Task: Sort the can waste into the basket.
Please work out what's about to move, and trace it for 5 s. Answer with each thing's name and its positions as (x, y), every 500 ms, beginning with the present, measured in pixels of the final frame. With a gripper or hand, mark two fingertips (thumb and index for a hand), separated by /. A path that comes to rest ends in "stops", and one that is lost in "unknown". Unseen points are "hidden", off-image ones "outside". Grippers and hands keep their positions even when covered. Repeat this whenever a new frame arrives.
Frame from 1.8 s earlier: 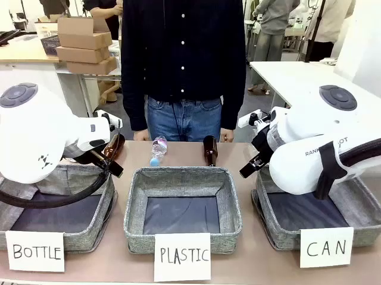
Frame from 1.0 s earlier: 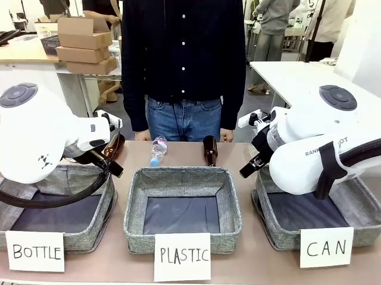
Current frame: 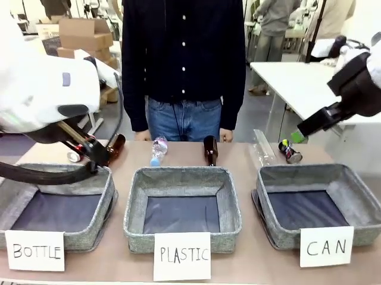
brown glass bottle: (113, 150) (113, 150) (113, 150) (113, 150) (113, 150) (129, 118) (151, 60) (143, 33) (86, 132) (54, 208) (62, 214)
hand on the left: (149, 141)/(144, 147) (149, 141)/(145, 147) (149, 141)/(145, 147) (151, 140)/(146, 144) (135, 145)/(123, 148) (137, 119)/(123, 126) (158, 62)/(146, 73) (153, 35)/(140, 34) (96, 131)/(73, 132) (68, 177)/(39, 186) (132, 134)/(121, 140)
robot's left gripper: (102, 161)/(70, 137) (119, 146)/(94, 135) (37, 88)/(42, 107) (13, 66)/(30, 94) (8, 66)/(24, 94) stops
robot's right gripper: (321, 128)/(295, 136) (301, 129)/(279, 124) (318, 128)/(320, 92) (324, 129)/(328, 90) (325, 130)/(329, 91) (314, 127)/(310, 92) (304, 115)/(281, 101) (306, 116)/(281, 102) (309, 117)/(284, 104) (317, 128)/(292, 124) (319, 145)/(295, 144)

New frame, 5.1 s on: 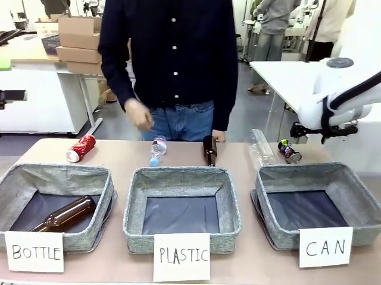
brown glass bottle: (210, 151) (210, 151) (210, 151) (205, 143) (199, 135) (189, 58) (185, 9) (171, 7) (134, 36) (43, 167) (40, 211)
crushed black can: (290, 151) (290, 151) (290, 151) (290, 152) (290, 152) (291, 152) (296, 146) (322, 159) (341, 174) (336, 182) (321, 205)
hand on the left: (151, 125)/(147, 129) (142, 141)/(138, 146) (140, 141)/(135, 147) (144, 141)/(139, 147) (148, 141)/(144, 147) (151, 141)/(147, 147) (168, 104)/(163, 112) (168, 40)/(167, 44) (138, 31)/(135, 32) (52, 168)/(27, 168) (59, 204)/(38, 200)
hand on the right: (214, 141)/(218, 145) (210, 140)/(215, 144) (209, 141)/(214, 144) (201, 135)/(211, 142) (193, 130)/(207, 139) (181, 53)/(191, 55) (179, 7)/(182, 2) (187, 65)/(193, 66) (199, 126)/(205, 133) (212, 140)/(216, 143) (211, 138)/(213, 142)
robot's right gripper: (320, 145)/(296, 143) (292, 143)/(272, 140) (303, 149)/(282, 149) (294, 154)/(279, 153) (293, 153)/(283, 153) (292, 153)/(286, 153) (295, 150)/(289, 149) (314, 140)/(309, 142) (334, 179)/(331, 182) (335, 171)/(329, 178) (335, 169)/(328, 178)

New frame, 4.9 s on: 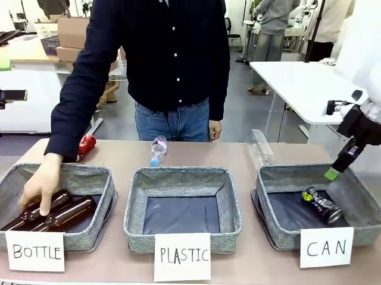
small plastic bottle with blue cap: (158, 151) (158, 151) (158, 151) (158, 151) (158, 151) (158, 151) (166, 108) (176, 55) (177, 10) (173, 78) (169, 175)
crushed black can: (321, 205) (318, 206) (317, 206) stops
hand on the left: (44, 214)/(21, 210) (118, 161)/(108, 163) (147, 140)/(142, 145) (145, 141)/(139, 146) (142, 141)/(137, 146) (159, 133)/(153, 137) (172, 98)/(161, 92) (184, 56)/(166, 39) (182, 11)/(167, 6) (182, 74)/(163, 79) (182, 163)/(157, 178)
hand on the right: (211, 138)/(213, 141) (210, 140)/(213, 143) (208, 141)/(213, 144) (208, 141)/(212, 144) (207, 141)/(212, 144) (213, 141)/(218, 145) (214, 142)/(219, 145) (214, 142)/(219, 146) (214, 142)/(219, 146) (216, 141)/(220, 145) (217, 140)/(221, 143)
robot's left gripper: (9, 67)/(25, 94) (9, 67)/(25, 94) (9, 67)/(25, 94) (9, 67)/(25, 94) (9, 67)/(25, 94) (9, 67)/(25, 94) (9, 67)/(25, 94) (49, 94)/(38, 106) (54, 128)/(34, 132) (63, 132)/(44, 135) (81, 143)/(63, 142)
robot's right gripper: (337, 167)/(328, 178) (334, 164)/(324, 175) (296, 154)/(285, 145) (310, 118)/(319, 84) (300, 121)/(306, 87) (303, 121)/(309, 87) stops

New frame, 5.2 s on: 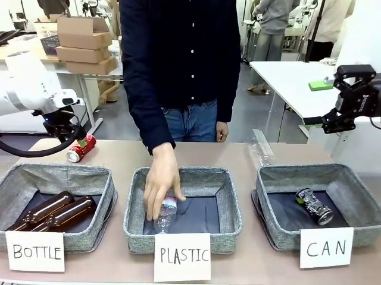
large clear plastic bottle: (262, 151) (262, 151) (262, 151) (262, 151) (262, 151) (262, 151) (262, 151) (236, 136) (199, 25) (187, 18) (187, 17)
crushed red can: (82, 148) (81, 148) (81, 147) (80, 147) (78, 142) (52, 102) (45, 108) (115, 102) (219, 115) (281, 154) (285, 149)
hand on the left: (183, 199)/(155, 218) (165, 175)/(147, 188) (147, 151)/(138, 159) (141, 141)/(136, 147) (136, 141)/(132, 147) (146, 141)/(141, 147) (153, 141)/(148, 147) stops
hand on the right: (218, 140)/(221, 142) (213, 140)/(217, 143) (208, 141)/(212, 143) (206, 141)/(211, 144) (205, 141)/(210, 144) (209, 141)/(214, 144) (240, 140)/(262, 146) (223, 128)/(244, 135) (208, 28)/(193, 37) (201, 5)/(190, 27) (201, 3)/(191, 25)
robot's left gripper: (82, 145)/(64, 141) (87, 150)/(70, 147) (83, 151)/(77, 150) (82, 151)/(78, 150) (83, 147)/(75, 147) (60, 109)/(55, 111) (51, 117)/(47, 119) (109, 111)/(108, 110) (222, 126)/(222, 121) (285, 166)/(283, 161) (286, 154)/(284, 148)
robot's right gripper: (303, 121)/(310, 87) (303, 121)/(310, 87) (303, 121)/(310, 87) (303, 121)/(310, 87) (303, 121)/(310, 87) (304, 121)/(310, 87) (304, 121)/(310, 87) (340, 123)/(341, 94) outside outside outside

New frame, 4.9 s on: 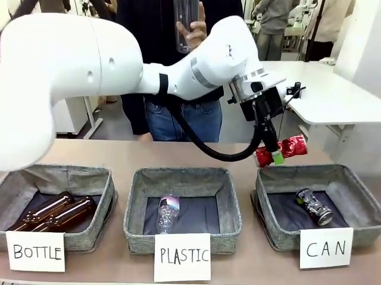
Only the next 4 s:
small plastic bottle with blue cap: (168, 213) (168, 213) (168, 213) (168, 213) (168, 213) (168, 213) (168, 213) (164, 211) (157, 207)
large clear plastic bottle: (187, 17) (188, 17) (188, 17) (188, 17) (188, 17) (185, 33) (182, 50) (181, 104) (183, 183)
crushed black can: (314, 207) (314, 207) (314, 207) (317, 204) (320, 200) stops
crushed red can: (280, 151) (302, 143) (303, 158) (305, 183) (308, 214) stops
hand on the left: (151, 141)/(146, 147) (151, 141)/(146, 147) (152, 141)/(147, 147) (152, 141)/(147, 147) (152, 141)/(147, 147) (150, 141)/(145, 146) (148, 140)/(144, 146) (145, 140)/(141, 146) (141, 140)/(137, 146)
hand on the right: (201, 3)/(190, 25) (202, 4)/(191, 25) (202, 4)/(191, 26) (202, 5)/(191, 26) (202, 5)/(191, 26) (201, 22)/(184, 45) (199, 39)/(177, 63) (201, 69)/(185, 89) (204, 108)/(204, 119)
robot's left gripper: (282, 160)/(281, 154) (304, 153)/(299, 145) (307, 174)/(300, 162) (306, 175)/(299, 160) (291, 170)/(283, 156) (211, 122)/(198, 117) (77, 90)/(72, 101) (39, 117)/(54, 134) (32, 98)/(43, 117)
robot's right gripper: outside outside outside outside outside outside (283, 137)/(282, 105) (277, 119)/(284, 82) (270, 123)/(276, 85)

